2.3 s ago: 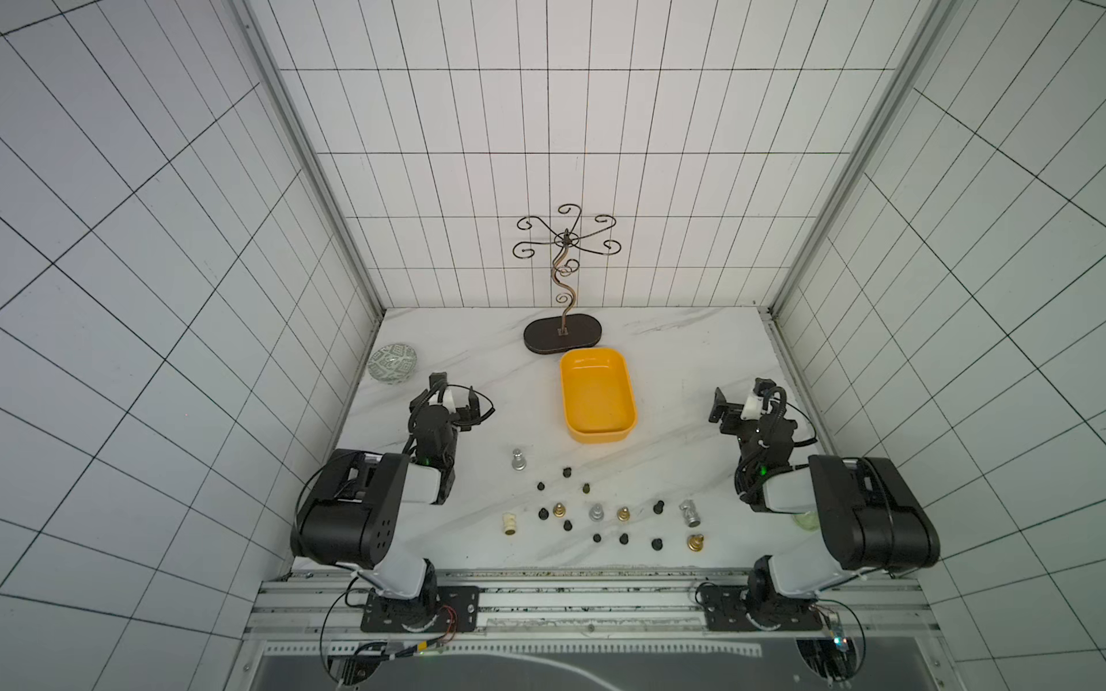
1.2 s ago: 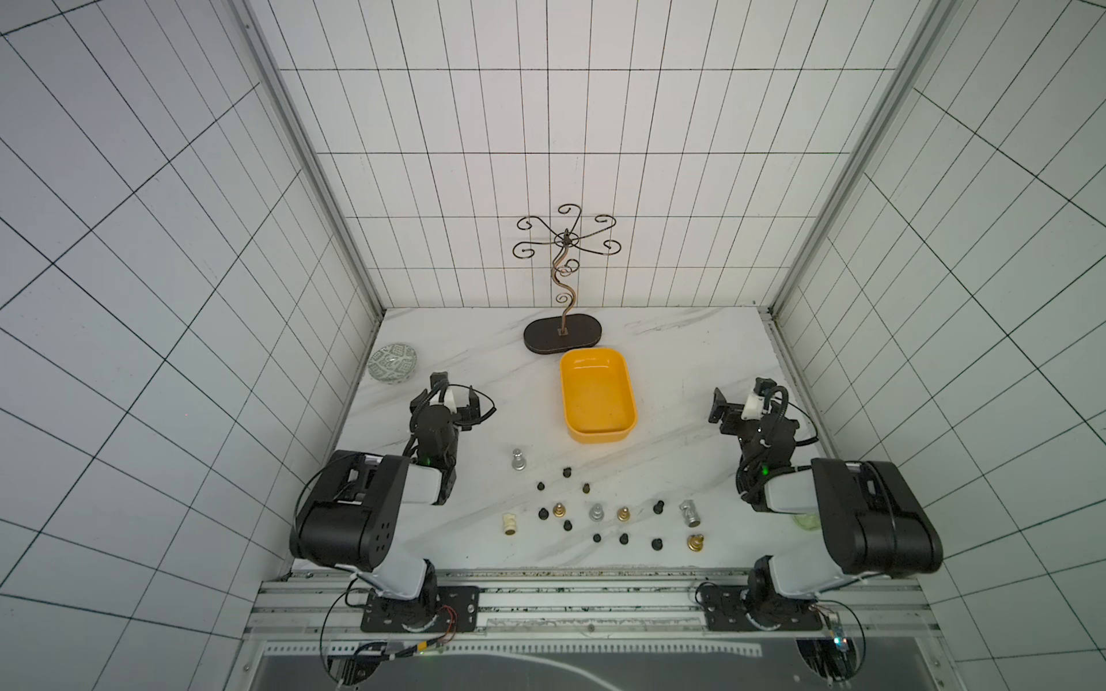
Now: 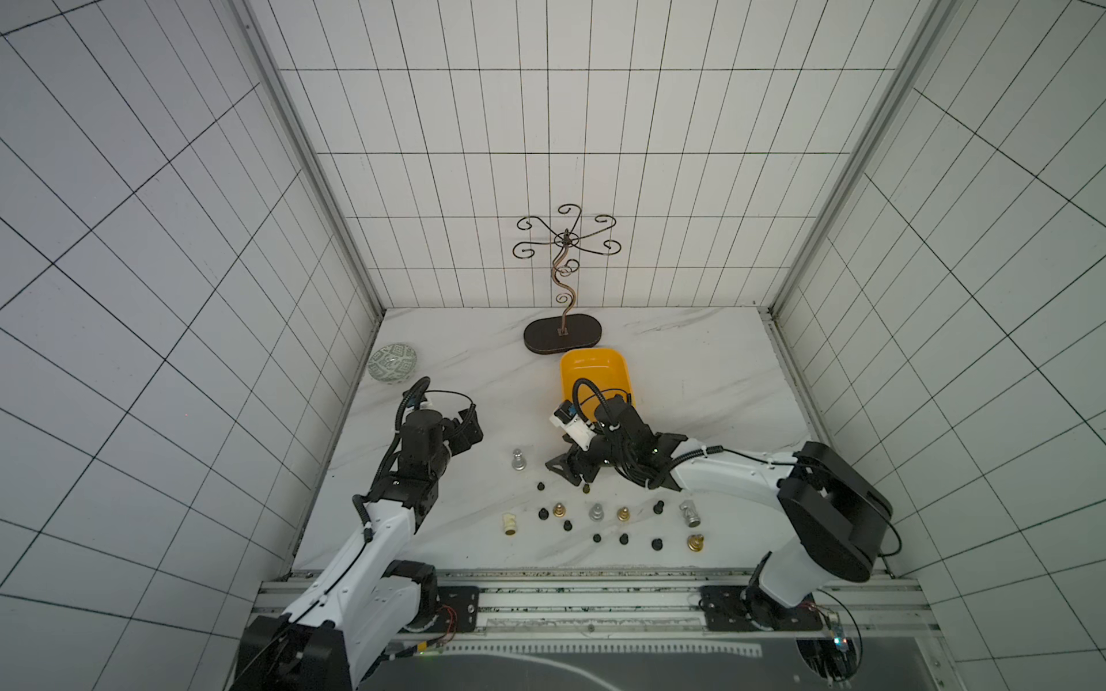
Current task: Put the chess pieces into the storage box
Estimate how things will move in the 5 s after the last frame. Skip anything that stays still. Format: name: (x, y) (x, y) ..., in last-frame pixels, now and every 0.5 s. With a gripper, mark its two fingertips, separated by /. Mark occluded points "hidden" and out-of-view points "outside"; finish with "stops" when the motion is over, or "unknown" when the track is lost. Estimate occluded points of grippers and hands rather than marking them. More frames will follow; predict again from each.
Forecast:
tall silver chess piece: (518, 458) (518, 458) (518, 458) (517, 457) (524, 438) (549, 385) (570, 393) (584, 406) (580, 410) stops
left gripper: (448, 404)/(475, 404) (450, 407)/(477, 409) (452, 411)/(478, 414) (454, 411)/(480, 415) (456, 412)/(482, 416) (458, 415)/(485, 418) (459, 414)/(487, 417) (460, 413)/(487, 416) (460, 413)/(487, 416) (461, 414)/(488, 417) (492, 424)/(516, 430)
right gripper: (544, 465)/(567, 449) (529, 458)/(547, 443) (513, 452)/(528, 437) (511, 450)/(521, 440) (519, 430)/(526, 424) (547, 375)/(554, 370) (567, 383)/(574, 378) (580, 395)/(586, 391) (574, 399)/(583, 393) (571, 389)/(585, 378) (593, 389)/(610, 378)

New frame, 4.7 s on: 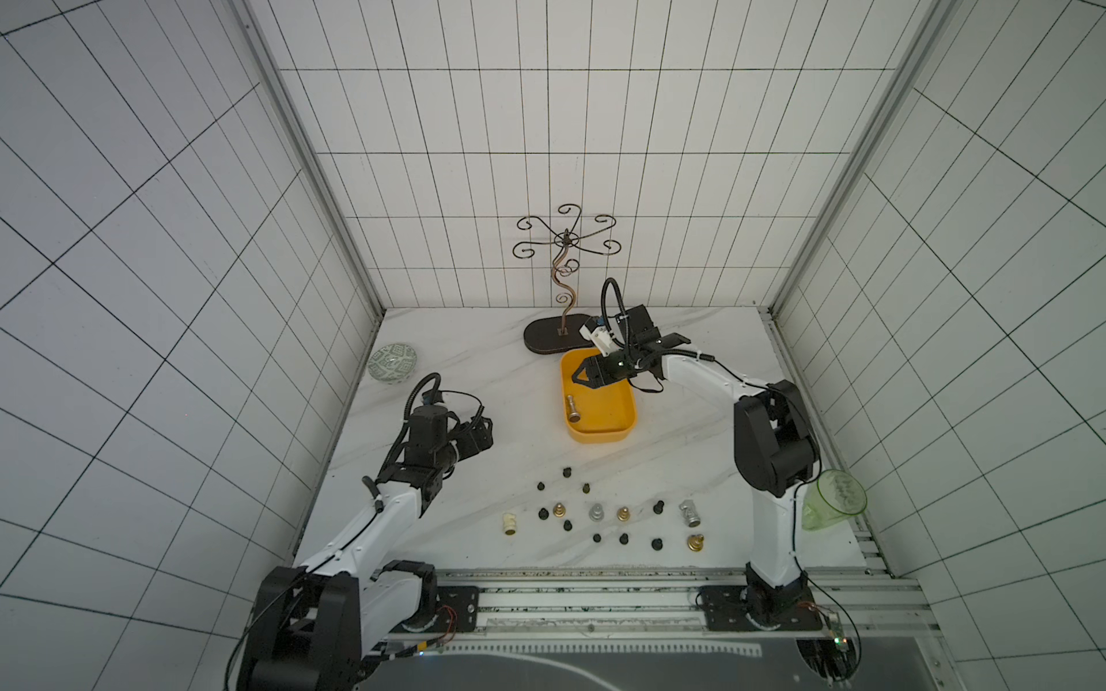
black chess piece: (567, 472) (567, 472) hidden hidden hidden hidden hidden hidden hidden hidden (582, 423)
left gripper: (463, 416)/(491, 420) (512, 428)/(532, 437) (569, 454)/(584, 465) (565, 460)/(581, 469) (562, 465)/(578, 474) (565, 468)/(574, 473) (572, 442)/(581, 447) (594, 404)/(603, 409) (588, 408)/(598, 414) (578, 401)/(594, 407) (547, 372)/(566, 377)
right gripper: (572, 380)/(586, 368) (607, 396)/(626, 385) (624, 408)/(645, 399) (625, 408)/(645, 399) (625, 408)/(646, 399) (626, 408)/(646, 399) (626, 408)/(646, 399) (631, 404)/(652, 397) (634, 406)/(655, 399) (634, 408)/(655, 400) (627, 424)/(646, 415)

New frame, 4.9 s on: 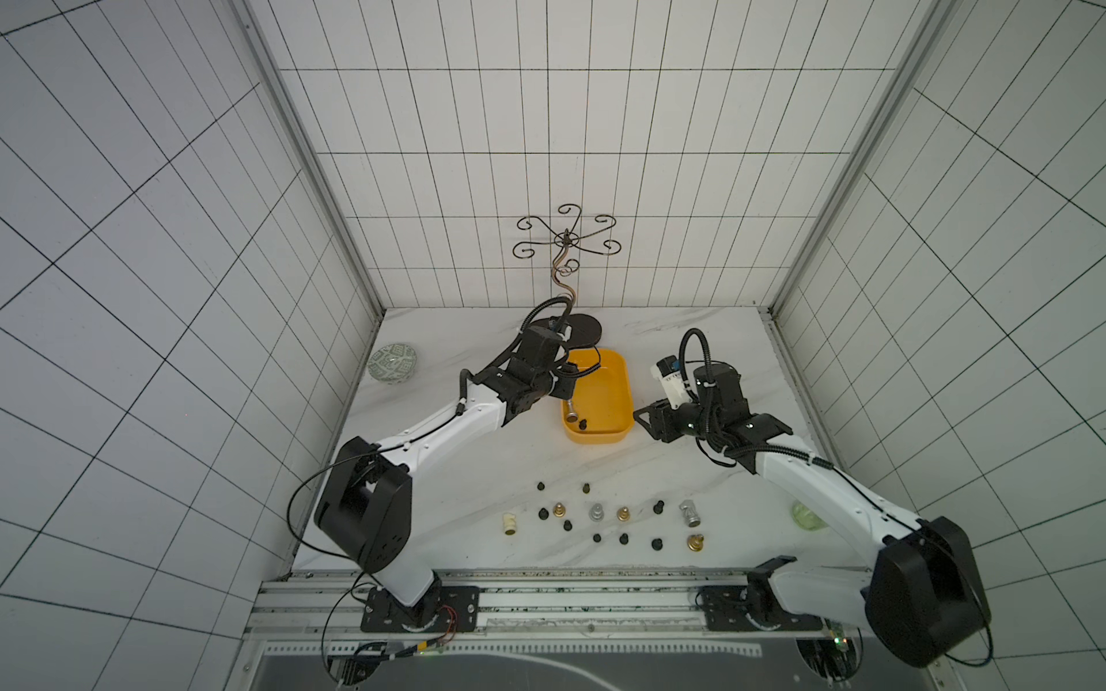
left gripper: (560, 366)/(579, 371) (494, 394)/(515, 397) (493, 408)/(513, 411) (493, 408)/(513, 411) (493, 408)/(513, 411) (493, 408)/(513, 411) (494, 411)/(515, 414) (495, 414)/(516, 417) (498, 418)/(518, 423) (498, 418)/(518, 423) (517, 429)/(537, 436)
right gripper: (634, 415)/(653, 406) (600, 461)/(617, 451) (581, 485)/(594, 475) (581, 485)/(593, 477) (581, 485)/(591, 479) (581, 485)/(589, 480) (584, 452)/(591, 447) (587, 419)/(594, 414) (586, 411)/(594, 406) (587, 398)/(599, 391) (599, 397)/(613, 388)

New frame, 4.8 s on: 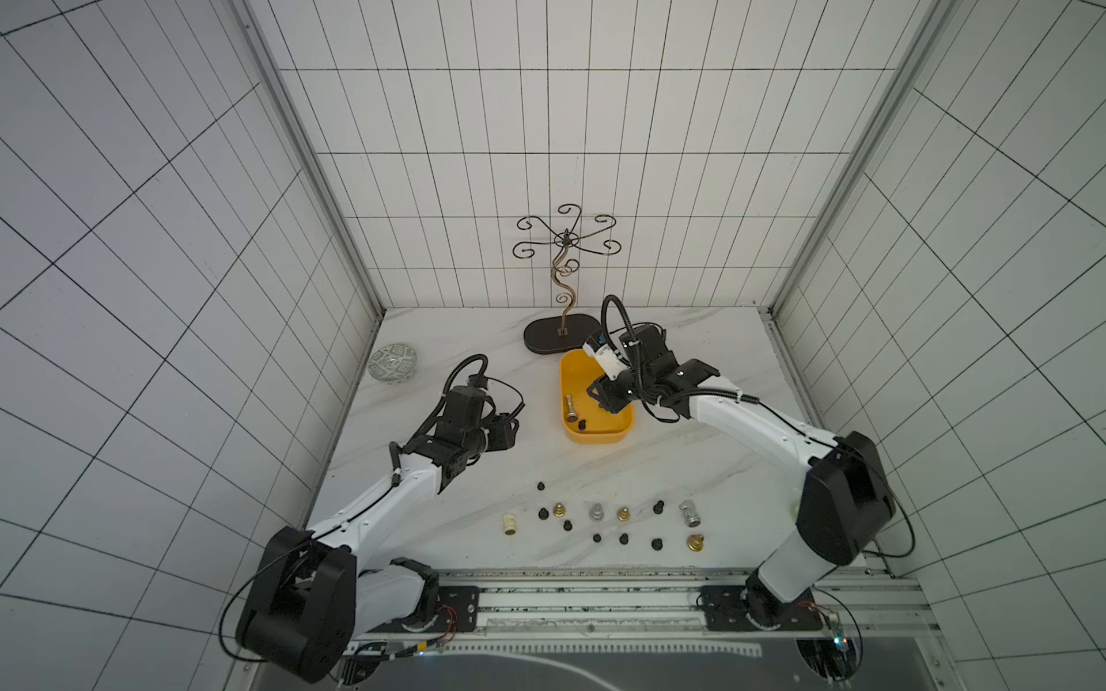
small silver chess piece: (596, 511) (596, 511) (596, 511) hidden hidden hidden hidden hidden hidden hidden (582, 428)
left gripper: (498, 418)/(518, 423) (546, 446)/(565, 454) (594, 473)/(612, 485) (600, 496)/(615, 507) (593, 503)/(607, 511) (592, 505)/(603, 512) (594, 485)/(603, 490) (595, 434)/(604, 439) (593, 408)/(601, 413) (584, 398)/(597, 403) (566, 384)/(584, 389)
right gripper: (588, 390)/(601, 382) (616, 406)/(632, 398) (645, 422)/(662, 415) (657, 414)/(676, 408) (658, 416)/(677, 409) (658, 416)/(677, 409) (658, 416)/(677, 409) (658, 416)/(677, 409) (658, 416)/(677, 409) (658, 416)/(677, 409) (647, 428)/(665, 420)

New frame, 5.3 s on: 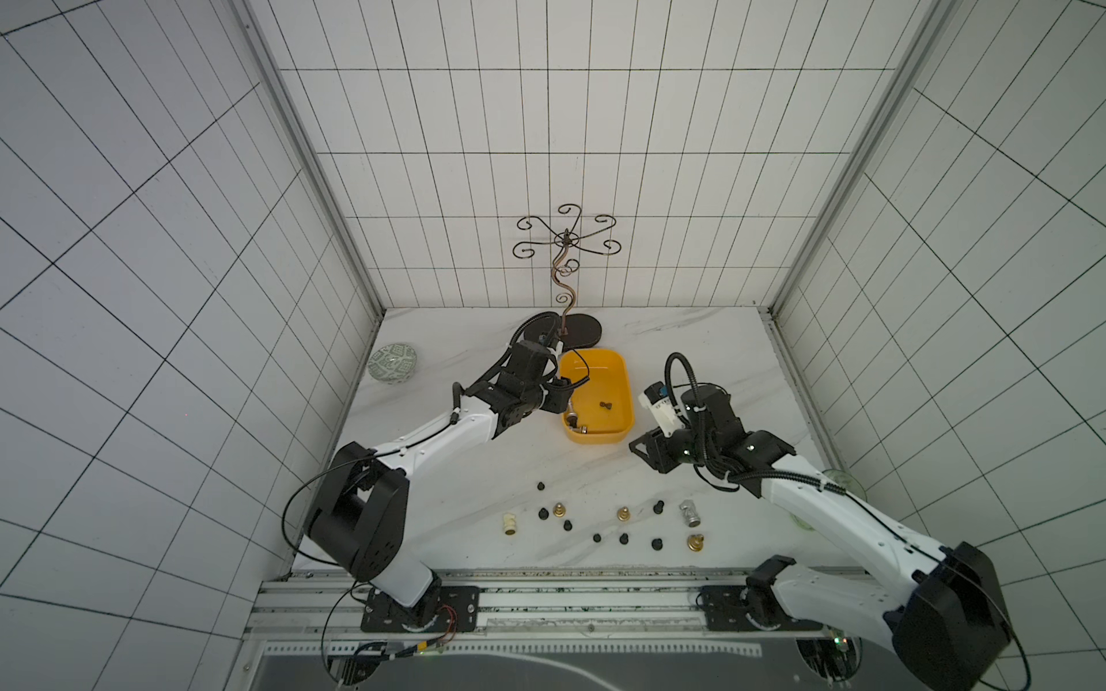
gold chess piece: (622, 513) (622, 513) (622, 513) (622, 513) (617, 471) (610, 416) (601, 392) (592, 395) stops
left gripper: (555, 384)/(574, 389) (536, 401)/(555, 408) (531, 408)/(550, 414) (531, 409)/(550, 415) (529, 409)/(548, 415) (527, 409)/(546, 415) (525, 412)/(544, 417) (524, 417)/(543, 424) (525, 421)/(544, 428) (527, 436)/(546, 443) (532, 454)/(551, 460)
right gripper: (629, 446)/(646, 437) (614, 489)/(630, 481) (613, 507)/(628, 498) (618, 510)/(626, 504) (614, 468)/(621, 463) (607, 412)/(614, 408) (596, 389)/(603, 385) (586, 391)/(596, 387) (583, 379)/(598, 372) (598, 359)/(616, 350) (623, 407)/(641, 400)

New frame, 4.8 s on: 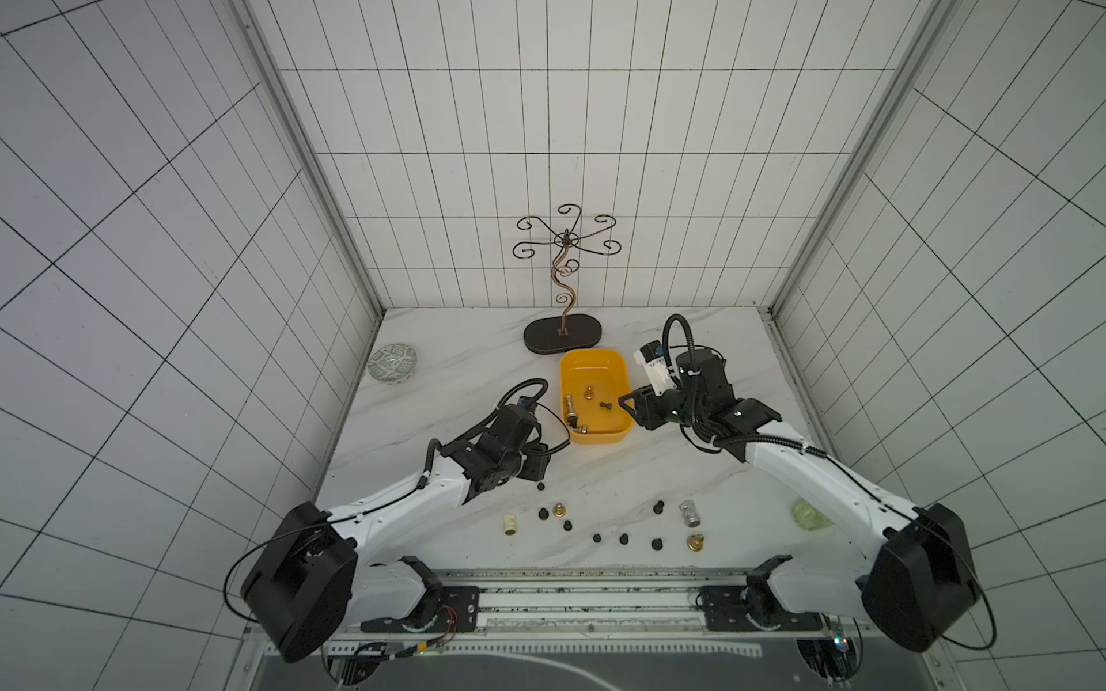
black chess pawn: (541, 485) hidden hidden hidden hidden hidden hidden hidden hidden (569, 378) (569, 378)
left gripper: (532, 447)/(551, 454) (531, 467)/(550, 473) (534, 477)/(551, 483) (538, 480)/(549, 485) (547, 468)/(556, 473) (573, 428)/(582, 433) (584, 393)/(593, 398) (580, 377)/(593, 382) (570, 363)/(587, 369) (534, 363)/(554, 367) (495, 394)/(516, 398)
right gripper: (619, 399)/(636, 392) (631, 422)/(650, 415) (633, 428)/(652, 421) (633, 430)/(652, 422) (633, 430)/(652, 422) (634, 430)/(653, 422) (636, 429)/(655, 422) (639, 431)/(658, 423) (636, 440)/(654, 431) (607, 471)/(623, 460) (570, 501)/(585, 489)

